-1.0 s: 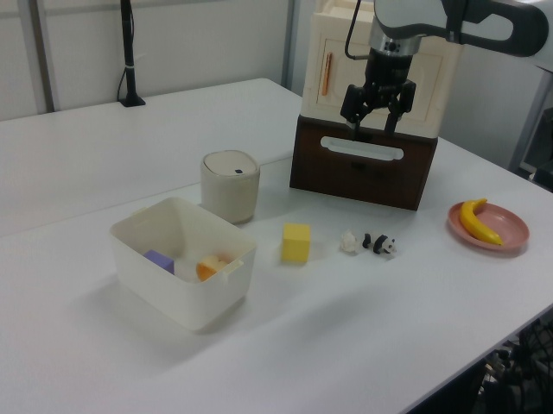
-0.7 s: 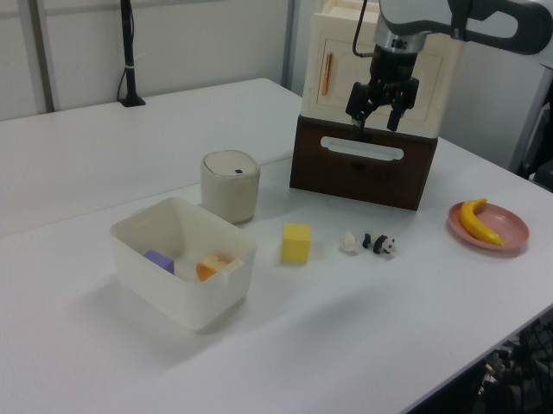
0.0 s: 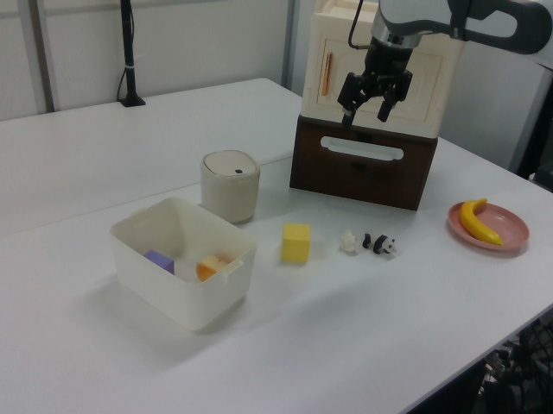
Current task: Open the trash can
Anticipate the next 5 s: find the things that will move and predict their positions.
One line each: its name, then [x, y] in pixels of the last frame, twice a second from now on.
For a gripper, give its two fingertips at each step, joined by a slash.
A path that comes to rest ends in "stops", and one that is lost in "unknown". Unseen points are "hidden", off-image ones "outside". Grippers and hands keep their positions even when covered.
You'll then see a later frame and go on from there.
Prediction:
small cream trash can: [230, 186] [230, 186] [230, 186] [230, 186] [230, 186] [230, 186] [230, 186] [230, 186] [229, 173] stops
gripper: [380, 120]/[347, 125] [364, 125]/[346, 128] [304, 136]/[303, 136] [258, 126]/[258, 126] [232, 141]/[232, 141] [236, 150]/[236, 151] [238, 165]/[237, 165] [238, 168]/[238, 168] [252, 118]/[250, 119] [325, 126]/[298, 137] [383, 110]/[346, 117]

